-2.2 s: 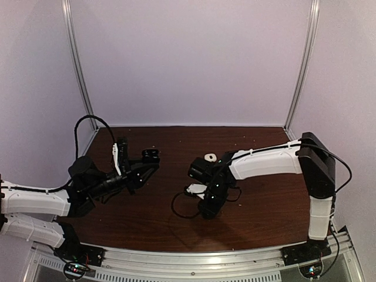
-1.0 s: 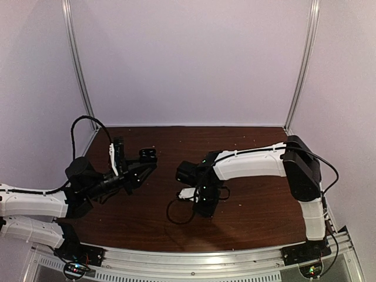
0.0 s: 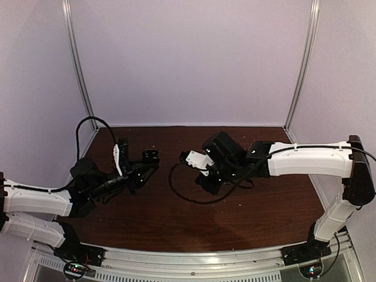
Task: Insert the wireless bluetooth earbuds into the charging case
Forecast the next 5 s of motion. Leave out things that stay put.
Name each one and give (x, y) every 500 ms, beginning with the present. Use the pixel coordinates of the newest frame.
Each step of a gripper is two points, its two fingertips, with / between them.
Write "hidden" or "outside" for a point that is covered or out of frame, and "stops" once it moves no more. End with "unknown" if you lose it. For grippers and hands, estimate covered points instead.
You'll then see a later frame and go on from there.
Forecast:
black charging case: (150, 157) (155, 159) (159, 161) stops
black earbud: hidden hidden (170, 153) (160, 157) (157, 157) (157, 157) (158, 158) (158, 158) (159, 158) hidden hidden
robot's left gripper: (156, 161)/(158, 164) (161, 166)/(162, 169) (166, 165)/(166, 170) (167, 166)/(167, 171) (168, 165)/(167, 170) stops
robot's right gripper: (197, 181)/(199, 178) (189, 142)/(190, 139) (166, 157)/(168, 152) (161, 158)/(162, 153) (157, 157)/(159, 153) (158, 159)/(159, 155) (158, 163)/(161, 156) (158, 165)/(163, 152) (162, 162)/(167, 145) (159, 165)/(161, 158) (154, 173)/(155, 169)

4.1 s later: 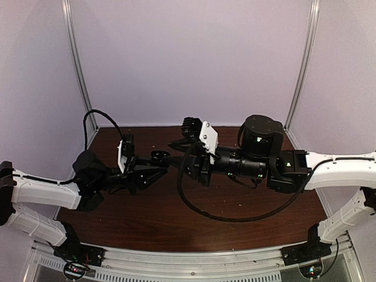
black charging case: (160, 159) (160, 158) (159, 158) (159, 157) (159, 157) (159, 157) (164, 162) (169, 168) (172, 171) stops
black earbud: (159, 158) hidden hidden hidden (158, 157) (158, 157) (163, 162) (169, 167) (171, 171) stops
robot's left gripper: (167, 164)/(167, 169) (167, 163)/(167, 168) (166, 163)/(166, 167) (167, 163)/(166, 167) (167, 163)/(167, 167) (167, 162)/(167, 167) (167, 165)/(167, 170) (177, 176)/(177, 182) stops
robot's right gripper: (163, 158)/(168, 145) (156, 169)/(158, 164) (154, 173)/(156, 169) (157, 168)/(158, 164) (162, 166)/(164, 163) (166, 164)/(168, 160) (174, 160)/(176, 155) (180, 150)/(183, 145) (178, 156)/(181, 150) (183, 152)/(185, 146) (177, 175)/(177, 171)

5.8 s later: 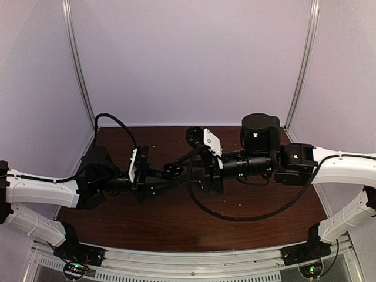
black charging case: (173, 172) (173, 170) (173, 171) (173, 173) (173, 172) (173, 172) (175, 170) (182, 162) (193, 158) (181, 161) (181, 160)
robot's left gripper: (179, 177)/(178, 184) (179, 176)/(179, 182) (180, 175)/(179, 181) (180, 176)/(179, 181) (180, 175)/(180, 181) (180, 175)/(180, 181) (180, 175)/(180, 182) (166, 149)/(172, 173) (143, 142)/(159, 152) (139, 144)/(157, 151) (140, 147)/(158, 154)
robot's right gripper: (174, 180)/(176, 164) (175, 173)/(180, 151) (174, 180)/(175, 162) (175, 186)/(176, 167) (178, 180)/(180, 165) (174, 179)/(175, 169) (174, 176)/(175, 170) (188, 152)/(190, 148) (192, 158)/(195, 157) (181, 163)/(183, 162) (181, 159)/(185, 158)

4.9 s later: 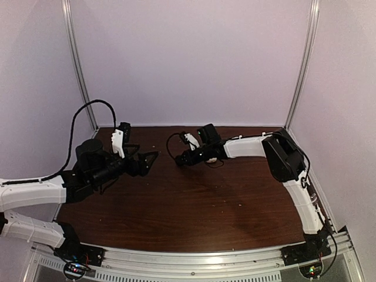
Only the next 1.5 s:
robot's left gripper: (139, 146)/(157, 152) (142, 149)/(159, 156) (136, 137)/(154, 140) (123, 141)/(141, 140)
robot's right gripper: (180, 160)/(183, 159) (183, 157)/(189, 155) (196, 121)/(211, 115) (228, 128)/(247, 124)

